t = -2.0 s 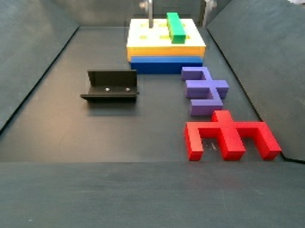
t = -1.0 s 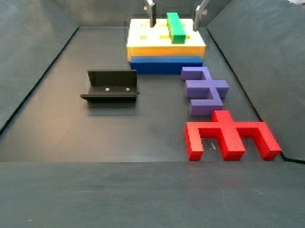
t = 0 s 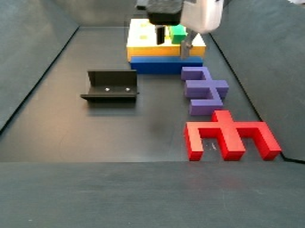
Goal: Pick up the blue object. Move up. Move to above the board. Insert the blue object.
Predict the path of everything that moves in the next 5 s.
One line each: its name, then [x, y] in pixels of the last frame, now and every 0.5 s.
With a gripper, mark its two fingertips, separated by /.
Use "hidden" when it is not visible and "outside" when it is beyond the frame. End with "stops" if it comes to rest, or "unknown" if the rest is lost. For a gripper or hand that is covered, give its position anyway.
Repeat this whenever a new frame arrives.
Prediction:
blue rectangular bar: [166, 65] [166, 65] [166, 65] [166, 65] [166, 65] [166, 65] [166, 67] [166, 69] [167, 63] [168, 56] [169, 51]
gripper: [160, 43]/[182, 57] [164, 42]/[176, 57] [168, 42]/[172, 56] [170, 51]/[173, 65] [171, 55]/[174, 69] [171, 58]/[175, 72] [171, 63]/[173, 72] [171, 65]/[172, 71] [171, 61]/[172, 68] [174, 60]/[175, 67] [175, 43]/[177, 49]

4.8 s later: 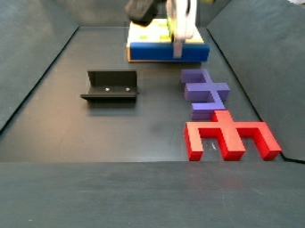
blue rectangular bar: [169, 51] hidden hidden hidden hidden hidden hidden hidden hidden [164, 2] [159, 12]
gripper: [174, 50]/[176, 56] [179, 12]/[181, 16] outside outside outside outside outside outside outside outside [151, 9]/[162, 10]

